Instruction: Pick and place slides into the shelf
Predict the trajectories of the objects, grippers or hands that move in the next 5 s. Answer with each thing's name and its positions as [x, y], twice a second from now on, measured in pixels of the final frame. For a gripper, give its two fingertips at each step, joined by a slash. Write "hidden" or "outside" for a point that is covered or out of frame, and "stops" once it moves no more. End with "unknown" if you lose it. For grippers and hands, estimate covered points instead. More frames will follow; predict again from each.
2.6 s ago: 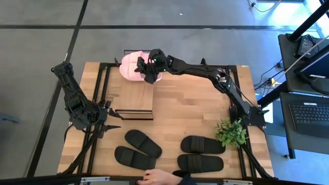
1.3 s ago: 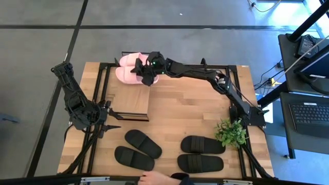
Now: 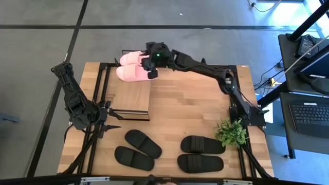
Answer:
robot's right gripper: [141, 63]/[140, 55] [162, 79]/[159, 73] [165, 79]/[162, 73] [170, 73]/[169, 66] [170, 70]/[170, 66] [164, 72]/[164, 68] [162, 81]/[160, 73] [160, 82]/[156, 75] [156, 79]/[153, 74] [155, 78]/[153, 74] [155, 76]/[155, 74]

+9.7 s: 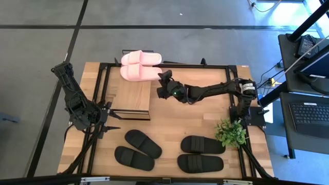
black slide with ribbed strap: [203, 145] [203, 145] [203, 145] [203, 145] [203, 145] [203, 145] [203, 145] [203, 145] [201, 145] [194, 145] [185, 139]
robot's right gripper: [158, 80]/[158, 74] [156, 89]/[158, 81] [158, 100]/[158, 93] [157, 116]/[159, 108] [165, 131]/[166, 122] [192, 133]/[193, 124] [205, 130]/[205, 121] [209, 137]/[208, 129] [203, 142]/[201, 134] [194, 141]/[194, 136] [187, 132]/[187, 132]

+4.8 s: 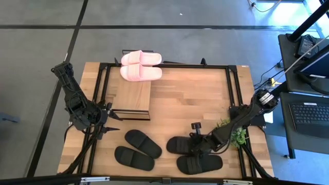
black slide with ribbed strap: [188, 146] [181, 128] [176, 106] [175, 97] [174, 87] [173, 83] stops
robot's right gripper: [189, 139]/[189, 138] [184, 120]/[184, 120] [179, 99]/[179, 99] [178, 77]/[178, 77] [176, 77]/[176, 77] [174, 76]/[174, 75] [174, 77]/[174, 73] [176, 80]/[176, 75] [182, 86]/[182, 81] [180, 93]/[181, 88] [181, 92]/[182, 87]

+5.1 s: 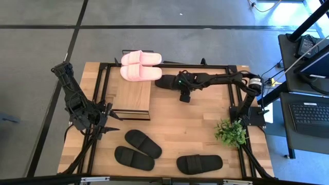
black slide with ribbed strap: [174, 83] [174, 82] [171, 79] [170, 77] stops
robot's right gripper: [182, 91]/[183, 87] [182, 91]/[183, 89] [180, 85]/[180, 85] [178, 82]/[178, 82] [179, 81]/[179, 80] [179, 81]/[179, 79] [183, 79]/[184, 77] [198, 82]/[199, 80] [194, 80]/[195, 78] [191, 80]/[192, 78] [189, 81]/[190, 79]

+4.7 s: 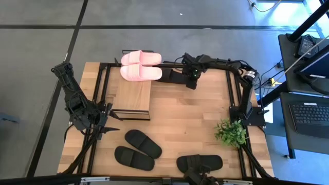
robot's right gripper: [191, 81]/[192, 80] [187, 79]/[188, 78] [185, 79]/[187, 77] [190, 80]/[191, 79] [186, 78]/[189, 75] [181, 78]/[187, 75] [182, 75]/[189, 73] [180, 76]/[188, 74] [179, 77]/[186, 76] stops

